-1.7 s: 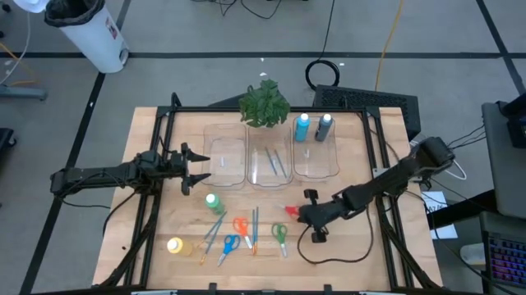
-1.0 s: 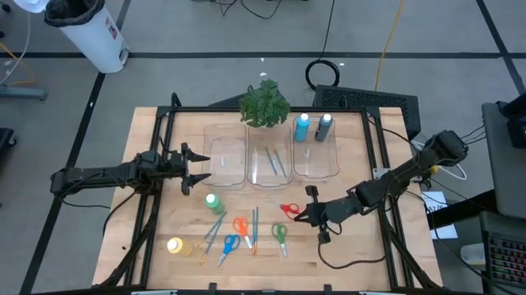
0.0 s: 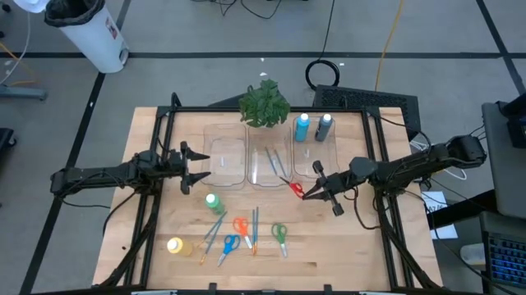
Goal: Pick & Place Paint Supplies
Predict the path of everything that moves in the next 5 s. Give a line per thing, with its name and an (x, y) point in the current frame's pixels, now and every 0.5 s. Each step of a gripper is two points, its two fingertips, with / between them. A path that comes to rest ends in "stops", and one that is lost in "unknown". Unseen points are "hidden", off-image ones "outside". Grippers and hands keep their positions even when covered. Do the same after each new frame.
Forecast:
red scissors: (293, 187) (295, 186) (297, 186) (297, 184) (297, 177) (301, 159) (302, 159) (298, 157) (275, 151) (244, 154) (232, 163)
robot's left gripper: (210, 157)/(211, 172) (198, 143)/(196, 158) (205, 141)/(202, 152) (245, 152)/(244, 169) (272, 156)/(273, 174) (276, 153)/(281, 167) (300, 153)/(306, 168) (303, 152)/(307, 159) (296, 146)/(297, 148) (242, 147)/(244, 148) (229, 161)/(230, 162)
robot's right gripper: (302, 198)/(302, 198) (305, 197)/(305, 197) (305, 196)/(305, 196) (305, 196)/(305, 196) (302, 189)/(302, 189) (302, 172)/(302, 172) (302, 170)/(302, 170) (302, 169)/(302, 169) (302, 171)/(303, 169) stops

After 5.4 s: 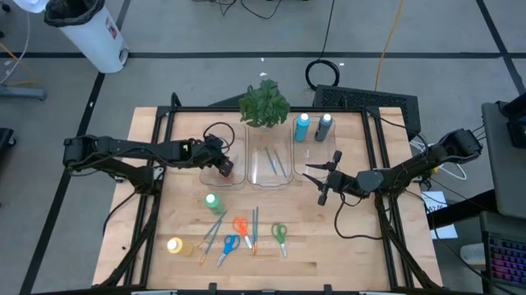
robot's left gripper: (224, 154)/(230, 158) (227, 148)/(234, 154) (215, 133)/(221, 142) (215, 144)/(219, 157) (215, 152)/(219, 164) (210, 155)/(212, 166) (217, 162)/(219, 173) (220, 181)/(219, 193) (191, 192)/(195, 202) (192, 206)/(196, 215) (207, 200)/(210, 212)
robot's right gripper: (303, 173)/(305, 165) (303, 173)/(305, 165) (303, 173)/(305, 166) (301, 182)/(302, 174) (304, 189)/(303, 182) (318, 185)/(316, 178) stops

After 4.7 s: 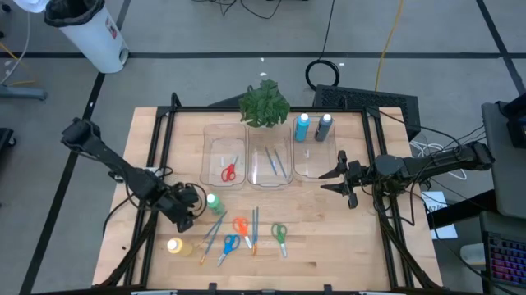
green paint bottle: (215, 203) (217, 203) (223, 203) (228, 200) (230, 199) (235, 202) (237, 202) (252, 197) (272, 194) (293, 196) (296, 195)
robot's left gripper: (196, 207)/(198, 218) (212, 202)/(213, 214) (221, 201)/(223, 213) (225, 197)/(228, 208) (228, 195)/(232, 210) (234, 198)/(237, 213) (238, 199)/(241, 210) (253, 198)/(254, 207) (275, 191)/(277, 201) (294, 192)/(296, 201) (296, 194)/(298, 203)
robot's right gripper: (320, 185)/(319, 178) (319, 186)/(318, 179) (319, 186)/(318, 179) (319, 186)/(318, 179) (319, 186)/(318, 179) (319, 186)/(318, 179) (319, 186)/(318, 179) (319, 186)/(318, 179) (318, 189)/(316, 181) (314, 193)/(312, 185) (303, 199)/(301, 182)

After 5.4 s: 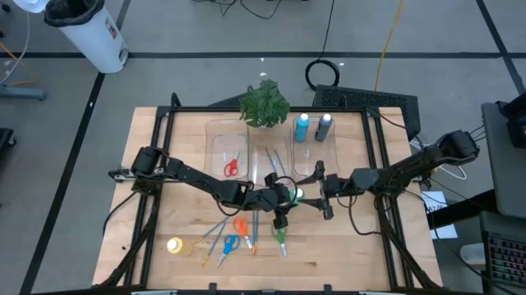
green paint bottle: (296, 195) (296, 195) (296, 196) (298, 197) (306, 198) (315, 198) (316, 188) (319, 175) (322, 162) stops
robot's left gripper: (295, 194)/(298, 203) (295, 194)/(297, 203) (294, 194)/(297, 204) (294, 194)/(298, 209) (285, 182)/(288, 205) (274, 179)/(276, 201) (255, 174)/(258, 196) (251, 169)/(254, 190) stops
robot's right gripper: (298, 199)/(296, 184) (292, 202)/(291, 187) (293, 198)/(292, 190) (293, 198)/(292, 191) (303, 194)/(302, 187) (314, 194)/(312, 187) (316, 191)/(315, 184) (324, 165)/(324, 158) (323, 153)/(324, 147) (324, 150)/(326, 145) (322, 157)/(325, 152)

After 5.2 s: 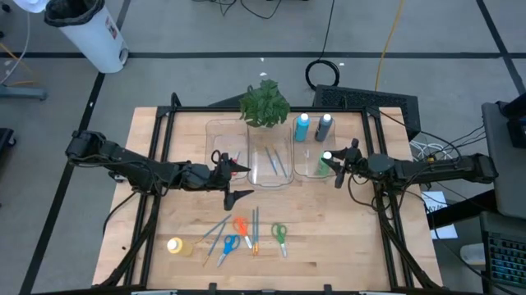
yellow paint bottle: (179, 247) (179, 247) (179, 247) (179, 247) (179, 247) (179, 247) (179, 247) (179, 247) (181, 247) (192, 234) (211, 218)
blue paintbrush: (213, 229) (213, 229) (213, 229) (213, 229) (213, 229) (213, 229) (213, 229) (213, 229) (213, 229) (219, 224) (224, 223)
robot's left gripper: (251, 170)/(254, 190) (251, 170)/(254, 190) (251, 170)/(254, 190) (251, 170)/(255, 190) (252, 179)/(254, 197) (209, 209)/(214, 229) (172, 228)/(182, 245) (153, 239)/(165, 256) (168, 237)/(178, 257) (191, 224)/(203, 241) (207, 213)/(215, 221)
robot's right gripper: (322, 157)/(325, 152) (322, 158)/(325, 153) (322, 160)/(326, 151) (326, 159)/(330, 148) (330, 168)/(332, 155) stops

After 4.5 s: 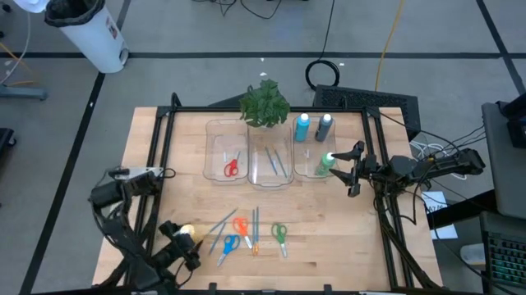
yellow paint bottle: (192, 234) (211, 218) (228, 204) (231, 202) (235, 199) (238, 196) stops
blue paintbrush: (219, 224) (224, 223) (228, 223) stops
robot's left gripper: (191, 224)/(203, 241) (207, 213)/(215, 221) (219, 213)/(227, 220) (220, 203)/(230, 211) (229, 197)/(238, 205) (231, 197)/(239, 204) (223, 204)/(230, 213) (210, 202)/(213, 212) (209, 188)/(209, 198) (209, 177)/(212, 186) (218, 180)/(222, 192)

